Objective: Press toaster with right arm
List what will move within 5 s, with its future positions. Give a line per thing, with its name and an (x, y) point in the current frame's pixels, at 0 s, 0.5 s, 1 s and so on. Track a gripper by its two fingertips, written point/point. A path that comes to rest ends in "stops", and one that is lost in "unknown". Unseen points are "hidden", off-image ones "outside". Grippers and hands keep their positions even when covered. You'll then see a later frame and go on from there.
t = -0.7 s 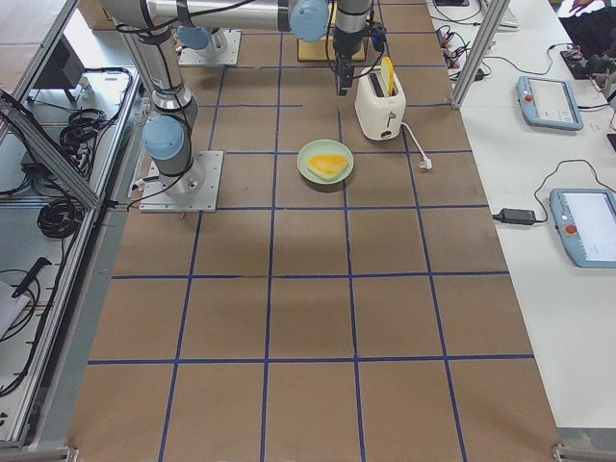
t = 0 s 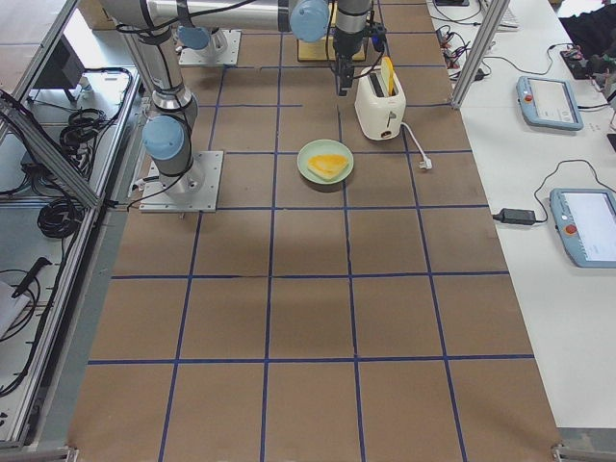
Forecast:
black robot gripper: (340, 94)/(345, 94) (355, 98)/(359, 98) (366, 102)/(370, 102) (376, 106)/(379, 106) (384, 110)/(388, 110) (386, 111)/(390, 111) (389, 111)/(393, 111) (390, 114)/(394, 114) (389, 117)/(393, 117) (389, 121)/(393, 121) (389, 123)/(393, 123)

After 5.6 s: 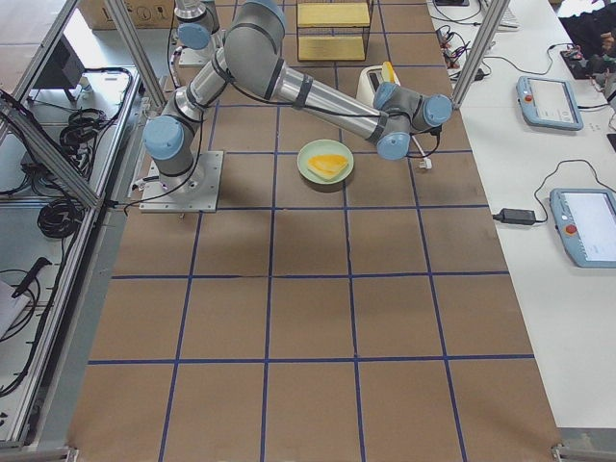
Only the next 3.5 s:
black robot gripper: (390, 121)/(394, 121) (391, 114)/(395, 114) (383, 98)/(387, 98) (375, 81)/(379, 81) (365, 72)/(369, 72) (351, 76)/(355, 76) (337, 80)/(341, 80) (327, 83)/(331, 83)

